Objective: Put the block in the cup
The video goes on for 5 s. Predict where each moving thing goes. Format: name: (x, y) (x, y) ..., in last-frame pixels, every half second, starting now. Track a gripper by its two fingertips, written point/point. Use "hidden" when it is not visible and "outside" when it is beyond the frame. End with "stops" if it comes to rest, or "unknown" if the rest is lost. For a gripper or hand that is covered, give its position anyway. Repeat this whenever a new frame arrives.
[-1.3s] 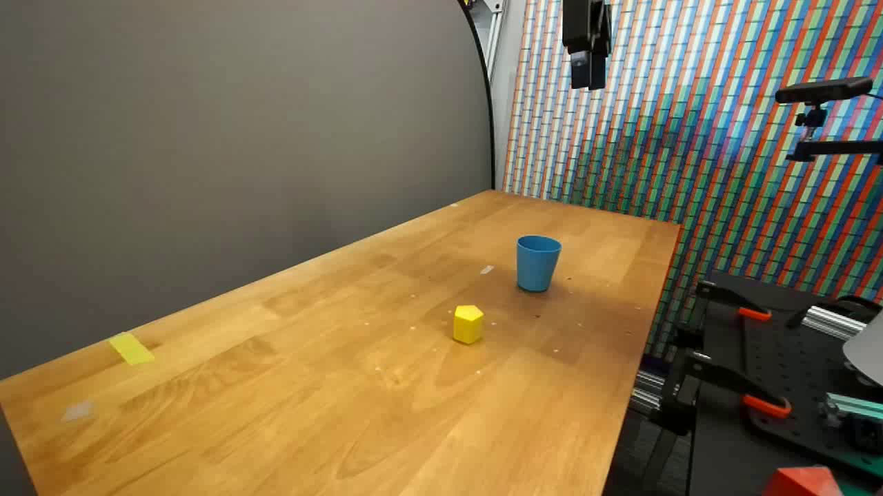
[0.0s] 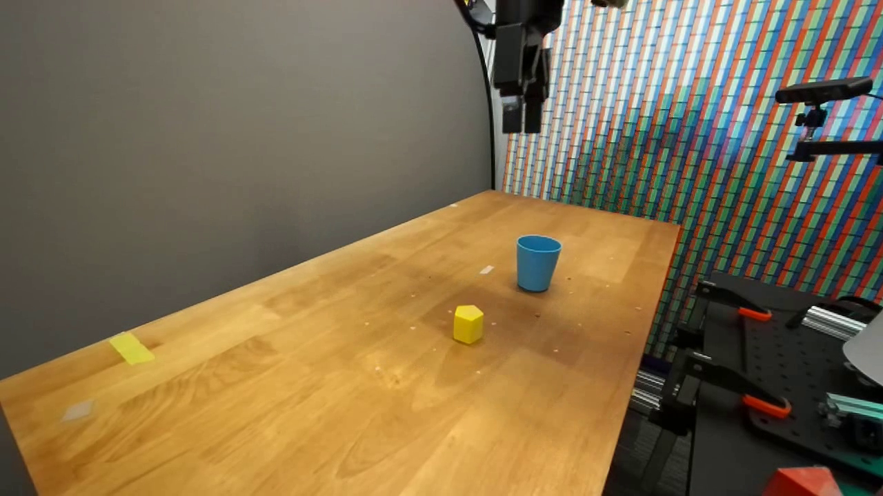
yellow block: (468, 324) (468, 324) (468, 324) (468, 324) (468, 324) (474, 320) (501, 278) (529, 234) (547, 220) (546, 227) hidden
gripper: (530, 135)/(512, 136) (441, 243)/(405, 258) (450, 280)/(414, 313) (476, 272)/(439, 305) (493, 303)/(453, 331) (484, 318)/(464, 331) (491, 246)/(471, 255) (538, 209)/(516, 218) (564, 221)/(542, 231) (557, 225)/(535, 234) (557, 220)/(515, 237)

